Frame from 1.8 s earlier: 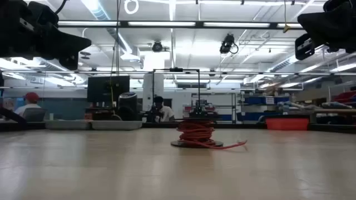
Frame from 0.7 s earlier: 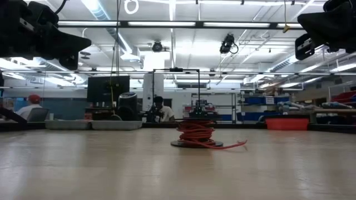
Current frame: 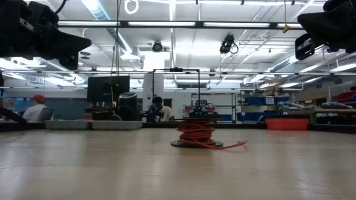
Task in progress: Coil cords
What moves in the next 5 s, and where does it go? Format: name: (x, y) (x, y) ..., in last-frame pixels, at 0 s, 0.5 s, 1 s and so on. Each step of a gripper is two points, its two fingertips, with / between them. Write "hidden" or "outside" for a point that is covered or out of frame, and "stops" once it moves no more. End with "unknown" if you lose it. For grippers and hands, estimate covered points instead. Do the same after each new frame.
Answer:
robot's left gripper: (90, 44)/(90, 44) (90, 44)/(90, 44) (90, 44)/(90, 44) (90, 44)/(90, 44) (90, 40)/(90, 40) (94, 25)/(94, 25) (111, 36)/(111, 36) (132, 37)/(132, 37) (136, 36)/(136, 36) (135, 35)/(135, 35) (149, 35)/(149, 35)
robot's right gripper: (299, 20)/(298, 20) (295, 22)/(294, 22) (299, 4)/(298, 5) (293, 5)/(292, 6) (282, 20)/(282, 20) (271, 48)/(271, 49) (254, 47)/(254, 48) (234, 52)/(230, 52) (232, 60)/(219, 63) (232, 80)/(214, 76) (232, 100)/(217, 91)

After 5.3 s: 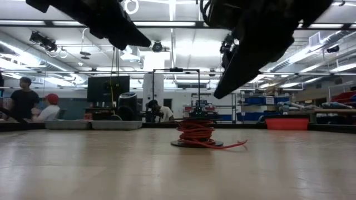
black spool: (196, 133) (196, 133) (196, 133) (196, 133) (196, 133) (194, 133) (190, 131) (187, 128) (186, 122) (186, 115) (187, 100)
red cord: (199, 135) (199, 135) (199, 135) (199, 135) (199, 135) (197, 135) (194, 133) (191, 131) (188, 126) (185, 120) (185, 106)
robot's left gripper: (149, 44)/(149, 44) (138, 50)/(138, 50) (137, 70)/(137, 70) (141, 67)/(141, 67) (141, 67)/(141, 67) (143, 71)/(143, 71) (144, 70)/(144, 70) (144, 70)/(144, 70) (144, 69)/(144, 69) (144, 69)/(144, 69) (152, 49)/(152, 49)
robot's right gripper: (228, 88)/(222, 98) (221, 90)/(223, 106) (232, 108)/(222, 106) (230, 121)/(217, 107) (237, 127)/(223, 111) (223, 120)/(210, 101) (218, 128)/(204, 109) (208, 120)/(204, 115) (199, 100)/(199, 100) (199, 101)/(199, 101) (195, 82)/(195, 82)

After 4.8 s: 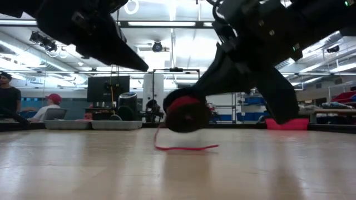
black spool: (186, 111) (188, 85) (189, 59) (186, 33) (182, 24) (180, 34) (178, 33) (177, 33) (180, 43) (188, 54) (194, 45)
red cord: (184, 116) (187, 91) (190, 66) (185, 40) (182, 33) (180, 42) (178, 42) (176, 41) (178, 46) (181, 52) (184, 45)
robot's left gripper: (148, 66)/(148, 66) (152, 23)/(152, 23) (157, 24)/(157, 24) (168, 35)/(168, 35) (170, 46)/(174, 43) (172, 54)/(177, 51) (172, 58)/(177, 56) (175, 59)/(176, 59) (181, 53)/(181, 53) (174, 49)/(174, 49) (161, 52)/(161, 52)
robot's right gripper: (195, 91)/(195, 91) (197, 67)/(197, 67) (200, 44)/(200, 44) (196, 24)/(196, 24) (193, 19)/(193, 19) (189, 28)/(189, 28) (186, 26)/(186, 26) (186, 26)/(186, 26) (189, 37)/(189, 37) (195, 48)/(195, 48) (209, 37)/(209, 37)

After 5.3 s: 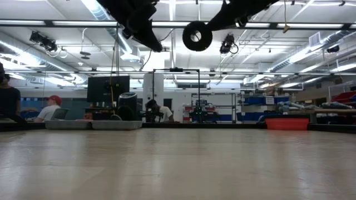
black spool: (197, 36) (194, 33) (198, 31) (203, 30) (208, 29) (217, 42) (226, 60) (231, 66) (232, 65) (234, 63) (243, 76)
red cord: (185, 39) (183, 43) (185, 43) (187, 41) (189, 39) (191, 47) (194, 58) (197, 57) (202, 48) (207, 39) (208, 45)
robot's left gripper: (162, 52)/(162, 52) (161, 74)/(161, 74) (177, 37)/(177, 37) (150, 47)/(150, 47) (153, 61)/(153, 61) outside (156, 8)/(156, 8) (145, 34)/(145, 34) (158, 37)/(158, 37) outside outside
robot's right gripper: (205, 30)/(205, 30) (201, 24)/(201, 24) (204, 61)/(204, 61) (210, 45)/(210, 45) (215, 19)/(215, 19) (227, 43)/(227, 43) (234, 58)/(234, 58) (222, 24)/(222, 24) (224, 13)/(224, 13) (236, 50)/(236, 50) (248, 67)/(248, 67)

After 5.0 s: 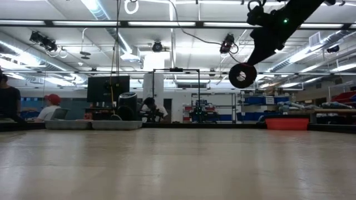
black spool: (243, 76) (239, 68) (213, 10) (221, 24) (238, 54) (245, 54) (230, 27) (242, 45) (254, 63) (270, 79) (307, 84)
red cord: (208, 45) (197, 67) (190, 56) (215, 31) (203, 56) (206, 62) (212, 60) (214, 66) (215, 72) (220, 78) (236, 87)
robot's left gripper: outside (136, 11)/(136, 11) (146, 29)/(146, 29) outside outside outside (154, 8)/(154, 8) outside outside outside (146, 2)/(146, 2)
robot's right gripper: (248, 67)/(248, 67) (242, 57)/(242, 57) (222, 5)/(222, 5) (228, 19)/(228, 19) (243, 47)/(243, 47) (261, 62)/(261, 62) (226, 7)/(226, 7) (236, 17)/(236, 17) (248, 43)/(248, 43) (272, 71)/(272, 71) (306, 76)/(306, 76)

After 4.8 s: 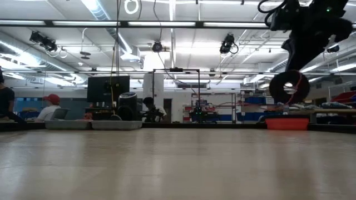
black spool: (289, 88) (333, 79) (354, 81) (244, 32) (200, 8) (190, 2) (188, 3) (190, 15) (201, 42) (204, 31) (207, 1)
red cord: (228, 83) (248, 92) (236, 106) (220, 96) (192, 93) (176, 100) (176, 100) (175, 102) (179, 94) (170, 94) (166, 89)
robot's left gripper: outside (143, 13)/(143, 13) (142, 16)/(142, 16) (148, 19)/(148, 18) (165, 10)/(166, 4) (177, 38)/(183, 34) (176, 45)/(182, 42) (183, 43)/(183, 43) (178, 5)/(178, 5) (150, 28)/(150, 28) (154, 41)/(154, 41)
robot's right gripper: (288, 77)/(288, 77) (327, 71)/(327, 71) (355, 68)/(355, 68) (232, 27)/(232, 27) outside (196, 3)/(196, 3) outside (199, 9)/(199, 9) (209, 38)/(209, 38) (211, 28)/(211, 28) outside

